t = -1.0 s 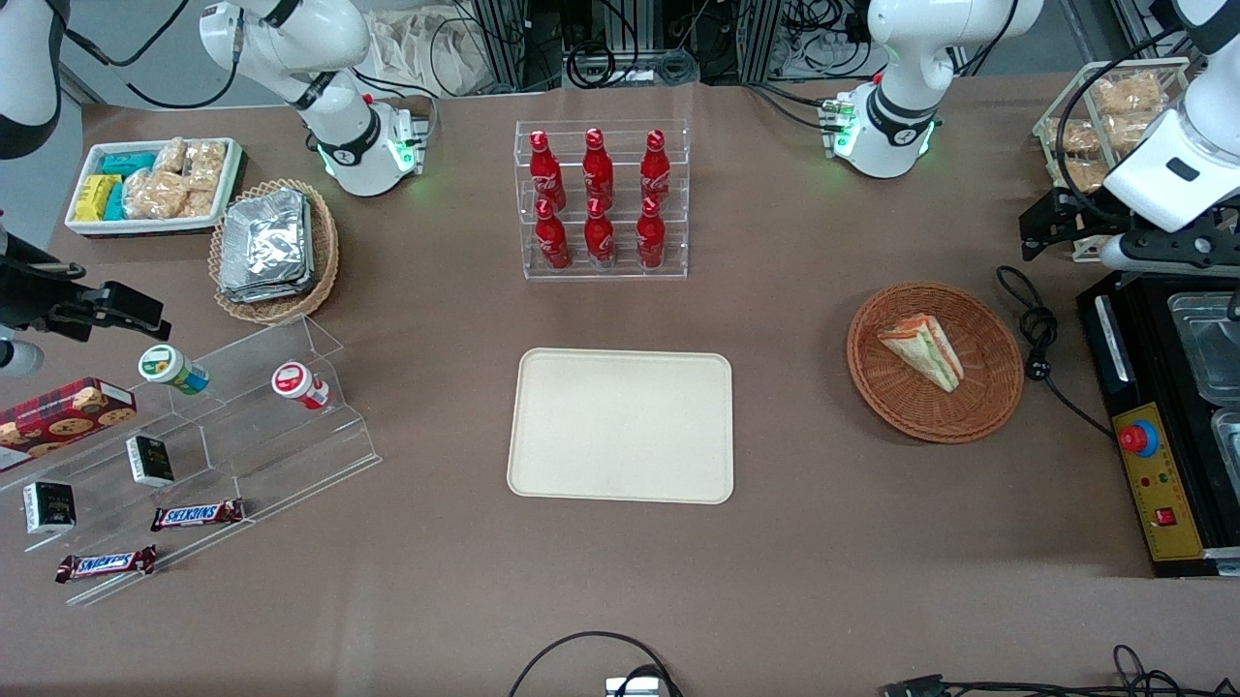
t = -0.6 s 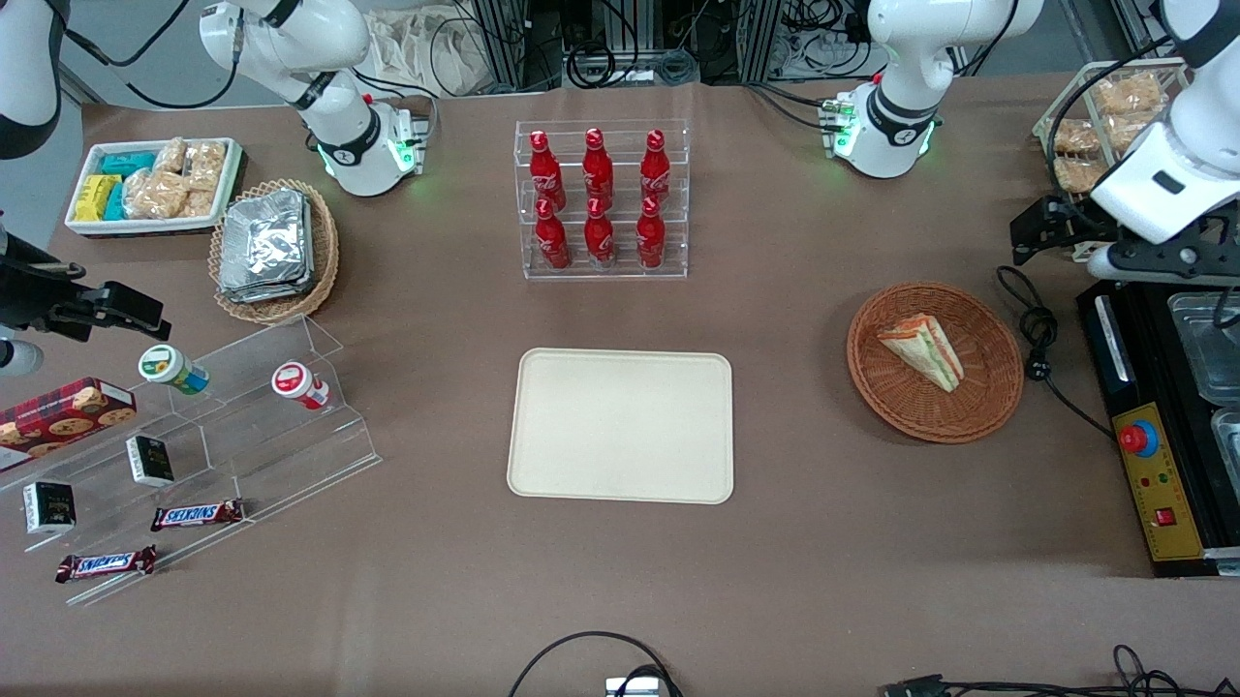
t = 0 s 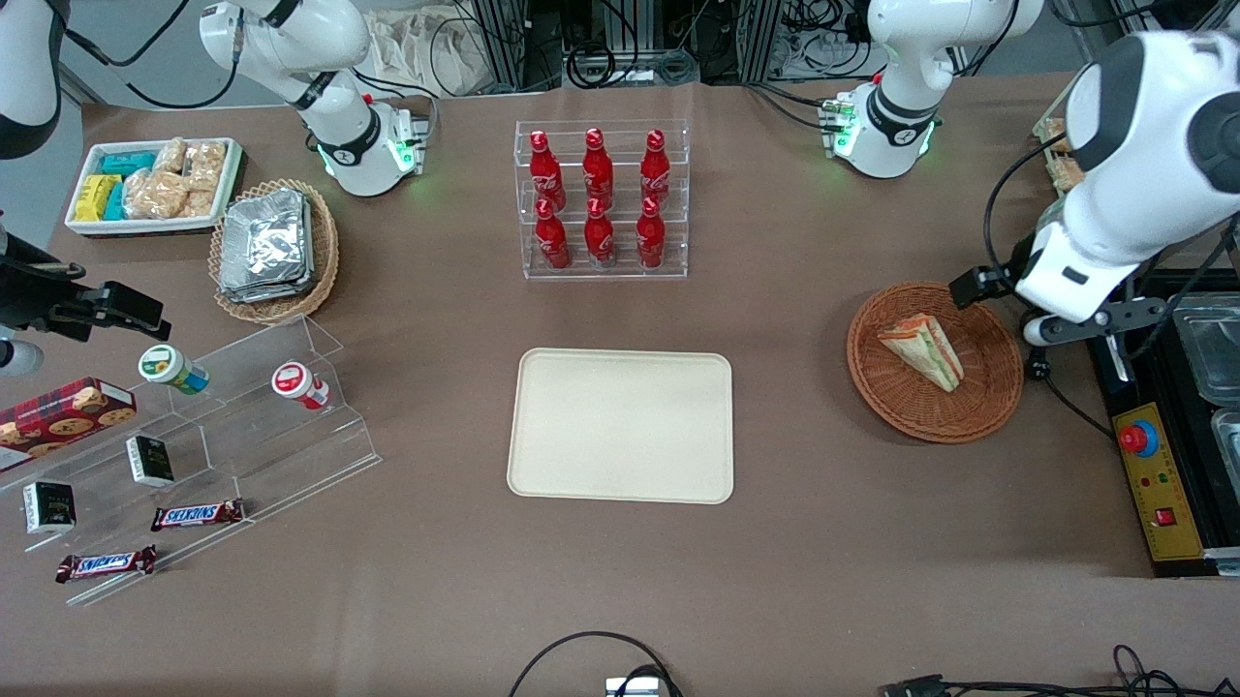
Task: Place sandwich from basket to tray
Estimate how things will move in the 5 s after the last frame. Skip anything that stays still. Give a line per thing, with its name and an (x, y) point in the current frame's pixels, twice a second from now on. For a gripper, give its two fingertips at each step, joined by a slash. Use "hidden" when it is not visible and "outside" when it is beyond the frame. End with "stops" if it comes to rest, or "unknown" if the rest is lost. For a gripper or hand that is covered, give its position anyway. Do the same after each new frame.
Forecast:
triangular sandwich: (926, 350) (926, 350) (926, 350) (926, 350) (926, 350) (926, 350) (926, 350) (950, 333) (917, 340) (854, 344) (788, 355)
gripper: (961, 303)/(1028, 289) (926, 324)/(980, 300) (917, 337)/(960, 310) (913, 347)/(952, 319) (901, 358)/(936, 330) (901, 358)/(930, 335) (908, 353)/(922, 343) (937, 322)/(948, 317) (917, 319)/(929, 316) (846, 316)/(858, 318) (775, 330)/(786, 332)

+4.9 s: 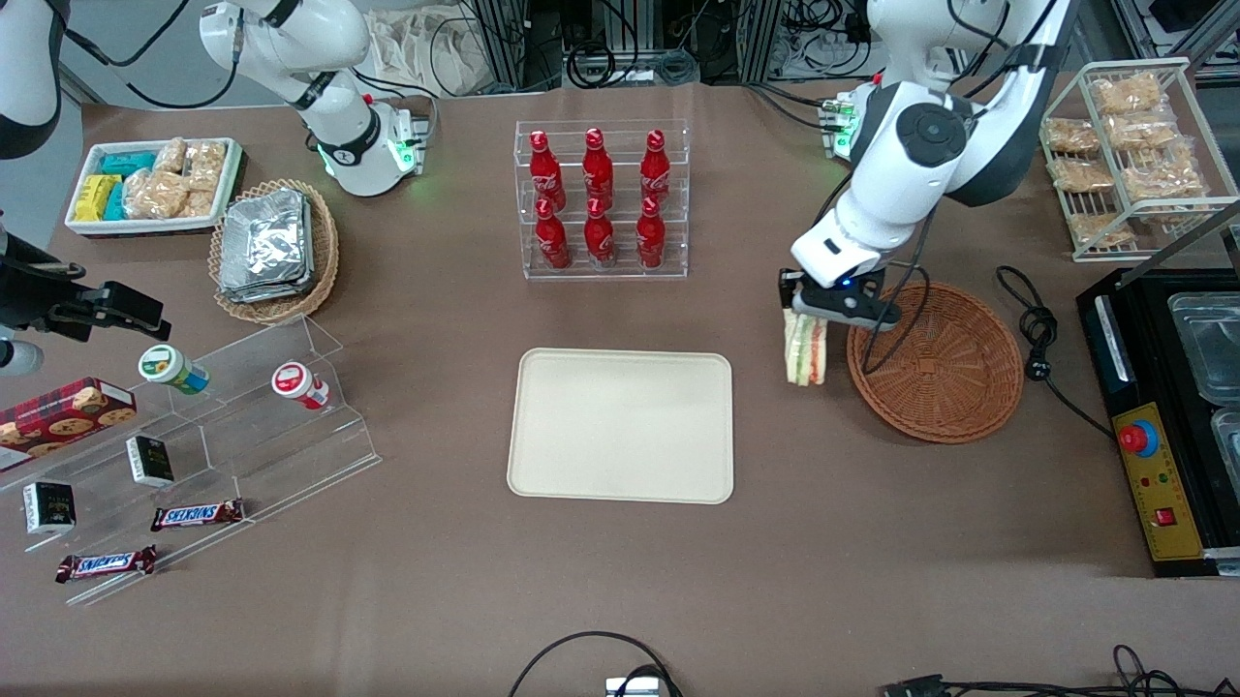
triangular sandwich: (804, 345) (749, 380) (705, 408) (687, 419) (686, 422) (686, 421) (686, 419) stops
gripper: (796, 322)/(807, 325) (731, 351)/(742, 353) (694, 377)/(705, 379) (681, 395)/(691, 397) (677, 396)/(695, 399) (660, 398)/(708, 404) (661, 417)/(715, 418) (717, 429)/(778, 418) (834, 432)/(900, 411) (922, 402)/(994, 387) (986, 328)/(1067, 323)

